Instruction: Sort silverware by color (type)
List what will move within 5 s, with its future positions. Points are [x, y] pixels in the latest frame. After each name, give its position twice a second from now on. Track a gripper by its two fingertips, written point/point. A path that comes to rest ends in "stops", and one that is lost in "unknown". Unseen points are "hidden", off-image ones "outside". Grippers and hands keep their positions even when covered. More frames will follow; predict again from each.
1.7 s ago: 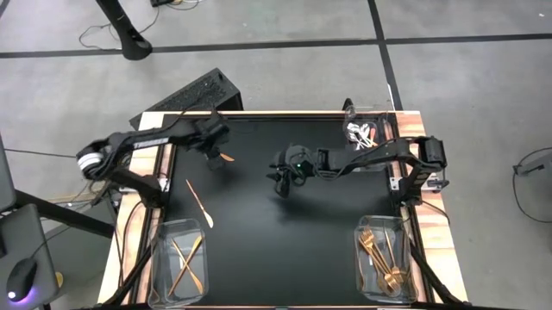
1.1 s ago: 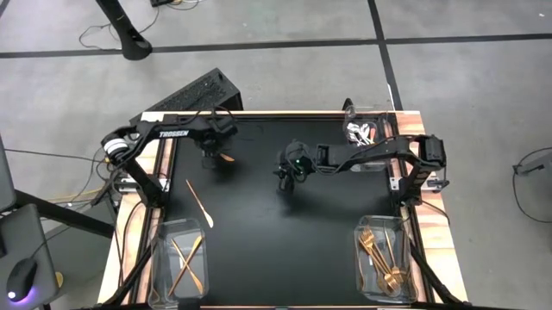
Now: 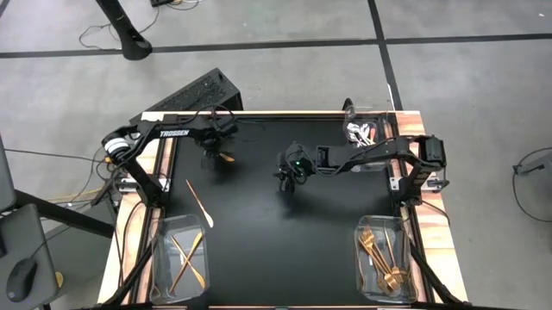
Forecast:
gold knife: [212, 151] [215, 150] [218, 149] [237, 167] [251, 186] [253, 187] [248, 180] [229, 193] [205, 223] [190, 236] [185, 252]
robot's left gripper: [215, 149]/[214, 152] [214, 152]/[213, 155] [220, 147]/[220, 150] [237, 165]/[236, 166] [251, 176]/[250, 180] [244, 183]/[242, 190] [243, 184]/[243, 185] [224, 182]/[224, 183] [192, 223]/[192, 224] [175, 227]/[174, 228] [169, 235]/[167, 236]
robot's right gripper: [273, 176]/[276, 167] [273, 178]/[276, 168] [274, 180]/[277, 170] [275, 183]/[278, 173] [278, 186]/[280, 177] [278, 188]/[280, 178] [277, 188]/[280, 178] [277, 181]/[280, 171] [274, 171]/[278, 161] [274, 170]/[278, 161] [262, 175]/[266, 167]

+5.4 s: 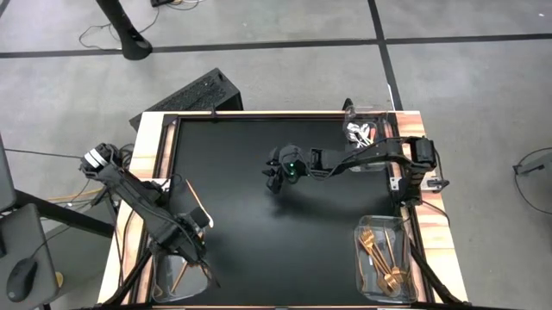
gold knife: [200, 204] [200, 204] [200, 204] [200, 204] [201, 204] [207, 203] [212, 200] [213, 192] [211, 201] [199, 237] [198, 251]
robot's left gripper: [185, 234]/[183, 235] [203, 214]/[201, 218] [194, 173]/[197, 176] [189, 182]/[195, 185] [191, 190]/[202, 197] [198, 193]/[206, 198] [214, 190]/[217, 193] [218, 185]/[218, 186] [214, 196]/[214, 197] [186, 246]/[186, 247] [188, 254]/[188, 254]
robot's right gripper: [261, 173]/[266, 165] [263, 175]/[268, 167] [268, 178]/[272, 170] [268, 179]/[273, 170] [270, 179]/[274, 170] [278, 180]/[282, 172] stops

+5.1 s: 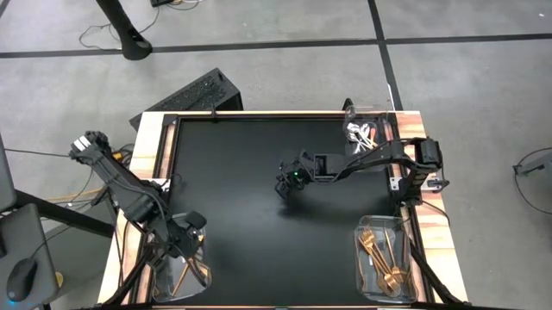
robot's left gripper: [189, 254]/[189, 255] [192, 255]/[191, 256] [188, 251]/[187, 253] [190, 251]/[187, 256] [204, 241]/[199, 249] [223, 198]/[224, 203] [230, 176]/[231, 179] [216, 169]/[216, 170] [206, 165]/[207, 165] stops
robot's right gripper: [275, 178]/[281, 171] [274, 184]/[280, 177] [273, 187]/[279, 180] [273, 188]/[278, 181] [269, 186]/[274, 177] [299, 200]/[300, 186] [326, 188]/[330, 178] [328, 188]/[328, 181] [340, 176]/[341, 170] [343, 177]/[342, 171] [349, 182]/[347, 176]

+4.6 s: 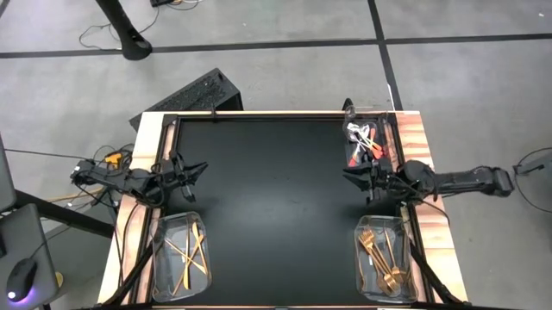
robot's left gripper: [207, 164]/[207, 165] [210, 167]/[210, 168] [210, 169]/[211, 170] [213, 179]/[213, 180] stops
robot's right gripper: [344, 175]/[343, 170] [347, 181]/[346, 176] [348, 186]/[347, 181] [350, 188]/[349, 183] [347, 183]/[346, 177] stops

